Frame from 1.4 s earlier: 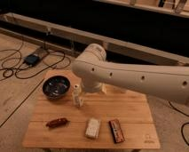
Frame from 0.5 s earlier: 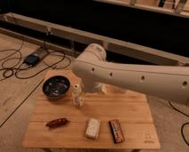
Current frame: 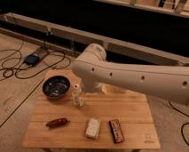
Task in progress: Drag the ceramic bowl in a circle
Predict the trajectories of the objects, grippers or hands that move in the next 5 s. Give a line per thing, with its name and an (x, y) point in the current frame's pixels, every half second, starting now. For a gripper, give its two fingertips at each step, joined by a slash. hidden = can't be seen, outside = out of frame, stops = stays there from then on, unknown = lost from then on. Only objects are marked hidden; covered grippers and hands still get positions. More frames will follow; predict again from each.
black ceramic bowl: (56, 88) (56, 88) (56, 88) (56, 88) (56, 88) (56, 88) (56, 88) (56, 88) (56, 88) (62, 88) (68, 88)
robot's right gripper: (104, 97)/(79, 99) (104, 97)/(79, 99) (104, 97)/(79, 99) (103, 86)/(80, 88) (101, 78)/(81, 80) (94, 81)/(75, 82) (88, 85)/(70, 86) (84, 85)/(67, 87) (79, 86)/(65, 89) (75, 87)/(71, 88) (79, 89)/(78, 89)

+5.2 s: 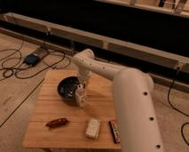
black ceramic bowl: (71, 88) (73, 85) (75, 82) (68, 81) (61, 85) (60, 95) (73, 91) (78, 83) (69, 79) (57, 83) (57, 94)
small clear plastic bottle: (81, 96) (83, 97) (85, 99) (86, 99) stops
robot's right gripper: (84, 88)/(83, 89) (95, 89)/(94, 89) (92, 84)/(91, 84) (81, 78)/(80, 79) (70, 83)/(69, 83) (74, 91)/(73, 91) (87, 90)/(86, 90) (90, 81)/(89, 81) (81, 76)/(80, 76) (69, 79)/(68, 80) (70, 89)/(69, 89)

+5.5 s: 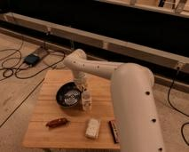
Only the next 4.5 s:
black ceramic bowl: (69, 95) (74, 88) (70, 82) (59, 82) (55, 89) (61, 92) (65, 90) (66, 90) stops
robot's right gripper: (84, 93)/(83, 93) (89, 86)/(88, 87) (83, 81)/(82, 81) (72, 80)/(71, 81) (67, 86)/(66, 87) (75, 90)/(74, 90) (83, 88)/(73, 90) (88, 88)/(70, 91) (87, 86)/(70, 89) (87, 85)/(70, 89)

